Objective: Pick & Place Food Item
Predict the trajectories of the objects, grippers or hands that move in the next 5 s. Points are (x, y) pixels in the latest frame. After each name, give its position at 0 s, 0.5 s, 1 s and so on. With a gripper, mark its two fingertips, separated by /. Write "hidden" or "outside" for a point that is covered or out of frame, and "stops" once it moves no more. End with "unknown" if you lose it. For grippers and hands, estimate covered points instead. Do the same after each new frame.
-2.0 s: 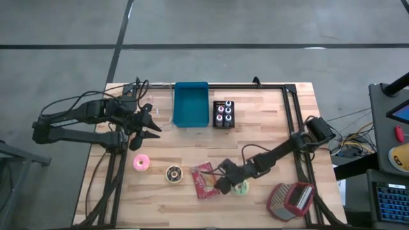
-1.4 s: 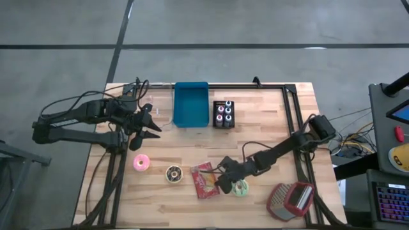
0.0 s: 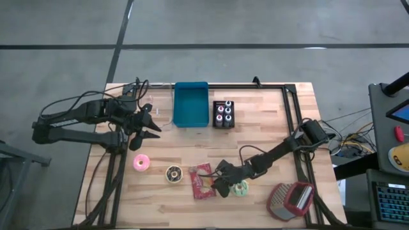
robot's left gripper: (161, 131)/(160, 137) (161, 131)/(160, 137) (161, 131)/(160, 137) (162, 131)/(160, 137) (169, 137)/(169, 142) (177, 153)/(176, 155) (180, 157)/(180, 159) (185, 165)/(184, 167) (188, 162)/(188, 165) stops
robot's right gripper: (211, 186)/(213, 182) (213, 185)/(216, 181) (214, 189)/(216, 186) (213, 189)/(215, 186) (213, 189)/(215, 186) (213, 188)/(215, 184) (212, 186)/(214, 183) (212, 185)/(213, 182) (211, 186)/(213, 182) (212, 188)/(213, 185) (211, 192)/(212, 191)

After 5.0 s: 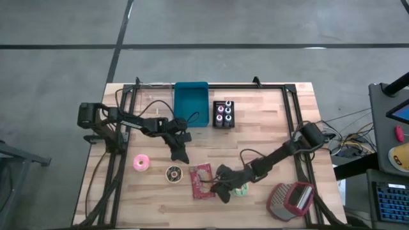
robot's left gripper: (188, 162)/(188, 164) (188, 162)/(188, 164) (188, 165)/(188, 167) (188, 165)/(189, 167) (187, 166)/(188, 169) (187, 168)/(188, 171) (187, 172)/(189, 174) (188, 174)/(189, 175) stops

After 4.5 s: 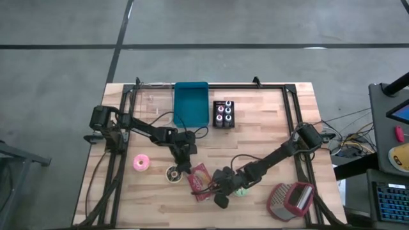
red snack packet: (201, 182) (202, 178) (203, 173) (204, 169) (199, 142) (194, 115) (192, 103) (191, 100) (191, 100) (191, 106) (192, 109)
robot's left gripper: (190, 174)/(190, 174) (190, 174)/(190, 174) (192, 171)/(192, 171) (192, 163)/(192, 163) (183, 133)/(183, 133) (176, 106)/(176, 106) (179, 103)/(179, 103) (180, 97)/(180, 97) (181, 94)/(181, 94) (182, 101)/(182, 101) (182, 104)/(182, 104)
robot's right gripper: (212, 190)/(212, 190) (211, 189)/(211, 189) (219, 174)/(219, 174) (227, 171)/(227, 171) (236, 164)/(236, 164) stops

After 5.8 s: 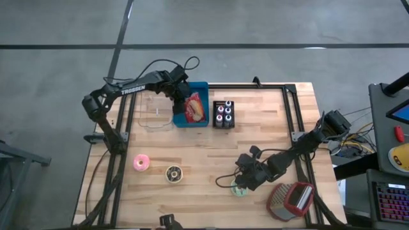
robot's left gripper: (185, 100)/(185, 102) (184, 96)/(185, 101) (184, 96)/(185, 101) (183, 92)/(185, 97) (175, 95)/(178, 100) (171, 115)/(171, 122) (171, 135)/(171, 142) (170, 134)/(171, 141) stops
robot's right gripper: (236, 163)/(236, 163) (235, 163)/(235, 163) (235, 163)/(235, 163) (231, 164)/(231, 164) (232, 162)/(232, 162) (231, 159)/(231, 159) (237, 153)/(237, 153) (250, 144)/(250, 144) (256, 140)/(256, 140) (257, 138)/(257, 138) (253, 144)/(254, 138)

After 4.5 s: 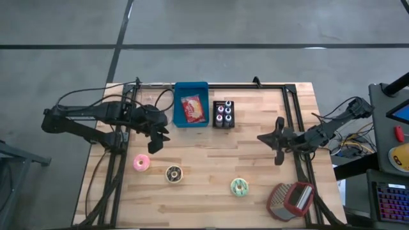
robot's right gripper: (257, 138)/(257, 138) (253, 144)/(254, 138) (252, 151)/(252, 143) (248, 153)/(248, 144) (245, 165)/(250, 158) (247, 177)/(253, 170) (243, 183)/(250, 178) (241, 187)/(249, 182) (240, 192)/(249, 185) (241, 191)/(250, 185) (241, 188)/(250, 182)

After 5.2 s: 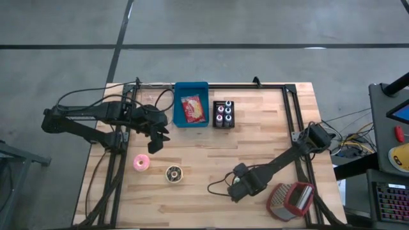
mint green donut: (239, 187) (239, 187) (239, 186) (238, 185) (236, 182) (228, 166) (211, 151) (195, 139) (187, 129) (179, 119) (170, 112)
robot's right gripper: (241, 188)/(250, 182) (240, 188)/(248, 183) (241, 189)/(247, 185) (243, 188)/(246, 186) (243, 185)/(246, 184) (232, 164)/(234, 161) (215, 147)/(216, 145) (196, 137)/(197, 134) (194, 125)/(195, 123) (181, 117)/(182, 115) (172, 108)/(173, 106)

